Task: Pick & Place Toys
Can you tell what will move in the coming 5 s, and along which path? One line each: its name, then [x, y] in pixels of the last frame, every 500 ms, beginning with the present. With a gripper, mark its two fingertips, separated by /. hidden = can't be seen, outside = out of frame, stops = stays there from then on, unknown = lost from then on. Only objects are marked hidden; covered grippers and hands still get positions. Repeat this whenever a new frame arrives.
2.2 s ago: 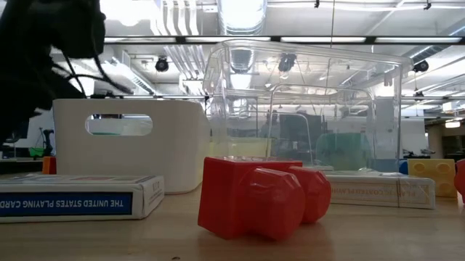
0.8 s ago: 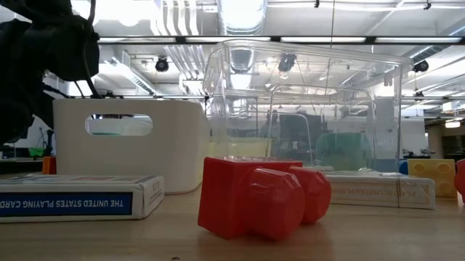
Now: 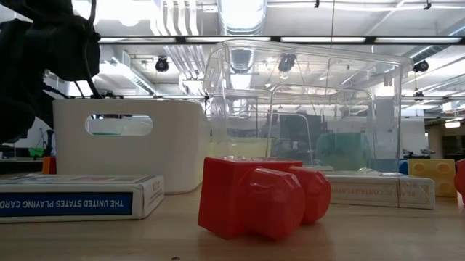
teal block: hidden [20, 114] [95, 90] [150, 78] [176, 86] [192, 91] hidden hidden hidden hidden hidden
robot's left gripper: outside [11, 119]/[11, 118] [106, 73]/[111, 68] [147, 101]/[152, 97] [182, 98]/[186, 95] [190, 99]/[194, 96] [194, 123]/[197, 120] [186, 148]/[188, 146] [181, 156]/[183, 154] stops

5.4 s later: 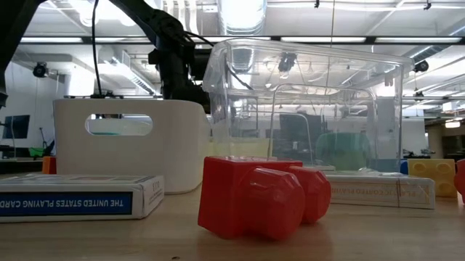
robot's left gripper: [182, 157]/[187, 153] [178, 151]/[183, 147] [171, 123]/[179, 116] [143, 70]/[150, 56] [75, 37]/[84, 16] outside outside outside outside outside outside

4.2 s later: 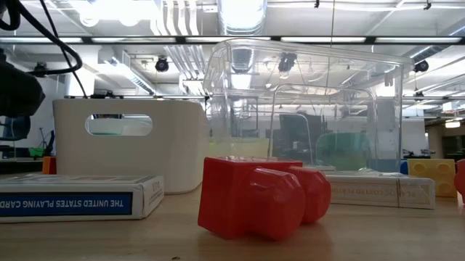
robot's left gripper: outside outside outside [29, 36]/[32, 33] [132, 76]/[135, 74] [161, 98]/[164, 97] [184, 119]/[186, 118] [185, 144]/[186, 144] [185, 155]/[187, 155] [183, 159]/[185, 159] [181, 163]/[183, 163]

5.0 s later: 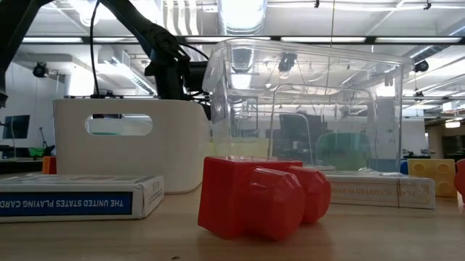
robot's left gripper: [181, 163]/[183, 163] [182, 163]/[183, 163] [180, 163]/[186, 162] [179, 156]/[187, 154] [174, 139]/[182, 136] [161, 97]/[170, 86] [136, 95]/[144, 79] [112, 83]/[115, 65] [68, 67]/[62, 37] [68, 66]/[61, 36] [80, 67]/[73, 40]
robot's right gripper: outside outside outside outside outside outside outside outside outside outside/[370, 10] [353, 62]/[373, 71]

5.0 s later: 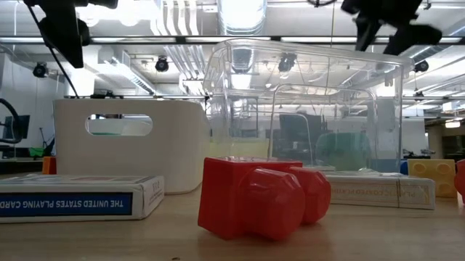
large green die: [343, 154] [343, 154] [343, 154] [343, 154] [343, 154] [343, 154] [347, 153] [345, 132] [337, 101] [331, 73] [324, 44]
robot's left gripper: [80, 67]/[73, 40] [80, 68]/[71, 41] [81, 67]/[72, 41] [81, 67]/[75, 39] [101, 59]/[98, 28] [103, 59]/[101, 29] [105, 60]/[104, 31] [111, 62]/[114, 36] [116, 61]/[120, 36] [119, 59]/[124, 35] [169, 28]/outside
robot's right gripper: [353, 62]/[373, 71] [342, 107]/[361, 117] [345, 122]/[362, 134] [340, 127]/[355, 141] [342, 143]/[356, 155] [349, 148]/[352, 150] [352, 137]/[354, 139] [351, 114]/[352, 116] [347, 82]/[347, 84] [346, 61]/[346, 62] [338, 32]/[338, 33]

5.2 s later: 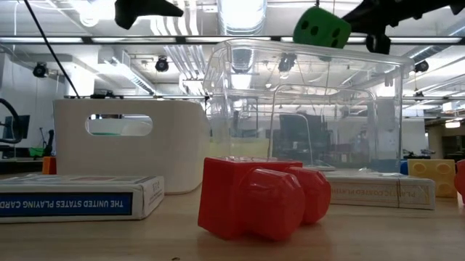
large green die: [322, 33] [305, 17] [288, 1] [275, 0] hidden hidden hidden hidden hidden hidden hidden
robot's left gripper: [184, 12]/outside outside outside outside outside outside outside outside outside outside outside
robot's right gripper: [336, 21]/[336, 23] outside outside outside outside outside outside outside outside outside outside

